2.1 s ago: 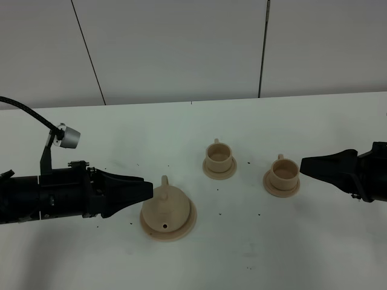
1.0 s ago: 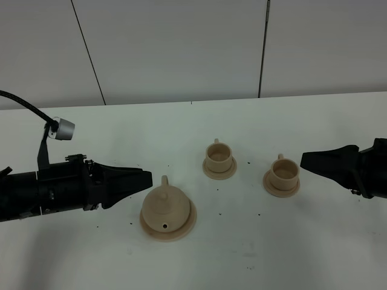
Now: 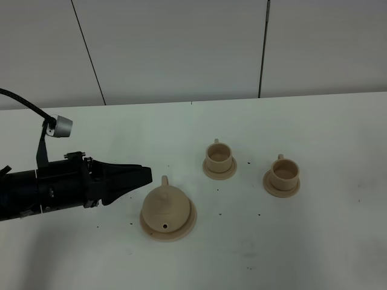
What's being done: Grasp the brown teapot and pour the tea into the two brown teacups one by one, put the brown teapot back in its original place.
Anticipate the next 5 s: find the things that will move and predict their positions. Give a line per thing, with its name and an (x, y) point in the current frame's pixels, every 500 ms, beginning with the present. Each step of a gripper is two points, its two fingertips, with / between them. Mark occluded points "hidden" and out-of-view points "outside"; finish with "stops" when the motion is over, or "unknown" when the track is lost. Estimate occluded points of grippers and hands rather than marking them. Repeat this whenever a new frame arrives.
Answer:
left gripper: (151, 175)/(142, 170) (151, 175)/(142, 170) (152, 175)/(143, 170) (152, 175)/(143, 170) (152, 175)/(143, 170) (124, 142)/(119, 140) (133, 168)/(131, 156) (159, 170)/(149, 164) (177, 173)/(166, 167) (185, 172)/(174, 166) (184, 176)/(171, 171)

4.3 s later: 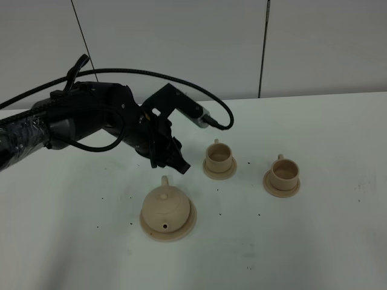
brown teapot: (166, 207) (166, 207) (166, 207) (166, 207) (165, 208) (164, 208) (163, 209) (161, 212) stops
left gripper: (186, 170)/(175, 164) (184, 174)/(172, 169) (183, 179)/(170, 174) (179, 182)/(167, 177) (174, 183)/(161, 179) (170, 186)/(156, 184) (165, 189)/(151, 188) (161, 192)/(146, 193) (160, 192)/(143, 195) (159, 192)/(140, 197) (153, 195)/(138, 198)

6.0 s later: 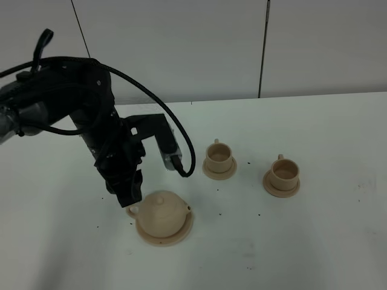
brown teapot: (161, 214) (161, 214) (161, 214) (161, 214) (161, 214) (161, 214) (161, 213) (163, 212) (165, 211) (166, 210) (168, 209)
left gripper: (129, 205)/(137, 198) (122, 211)/(130, 203) (123, 213)/(131, 206) (124, 214)/(131, 207) (124, 216)/(131, 209) (126, 216)/(135, 208) (128, 219)/(136, 211) (128, 220)/(137, 211) (129, 220)/(138, 209) stops

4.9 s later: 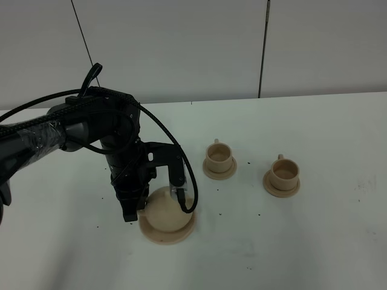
brown teapot: (167, 209) (168, 209) (168, 208) (170, 207) (174, 205) (174, 204) (173, 203) (172, 204) (171, 200) (173, 199) (176, 192)
left gripper: (131, 219)/(140, 208) (131, 220)/(141, 208) (130, 220)/(141, 208) (132, 219)/(144, 206) (135, 217)/(146, 204) (135, 216)/(146, 204) (134, 215)/(145, 202) (132, 215)/(144, 203) (131, 212)/(143, 199) (133, 210)/(145, 198) (137, 206)/(148, 191)

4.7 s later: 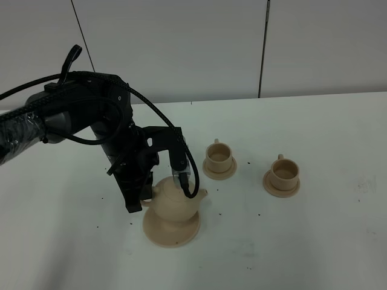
brown teapot: (175, 199) (177, 186) (178, 173) (197, 158) (226, 145) (243, 147) (247, 147) (253, 145) stops
left gripper: (135, 210)/(147, 198) (138, 202)/(149, 187) (141, 192)/(152, 175) (159, 179)/(169, 161) (187, 167)/(198, 146) (205, 167)/(217, 144) (209, 169)/(221, 145) (213, 169)/(227, 142) (212, 169)/(228, 142) (208, 166)/(227, 140) (204, 164)/(226, 137)

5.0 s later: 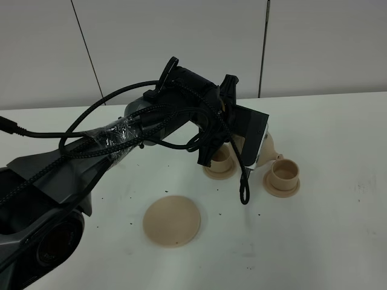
brown teapot: (252, 145) (256, 145) (257, 144) (254, 142) (255, 142) (259, 145) (259, 143) (261, 142) (261, 142) (262, 141) (264, 139)
left gripper: (204, 164)/(226, 137) (206, 164)/(230, 137) (207, 162)/(231, 135) (204, 158)/(229, 133) (205, 158)/(229, 132) (209, 161)/(234, 133) (209, 158)/(234, 131) (209, 157)/(236, 129) (209, 156)/(237, 128) (210, 155)/(238, 127) (211, 153)/(239, 124)

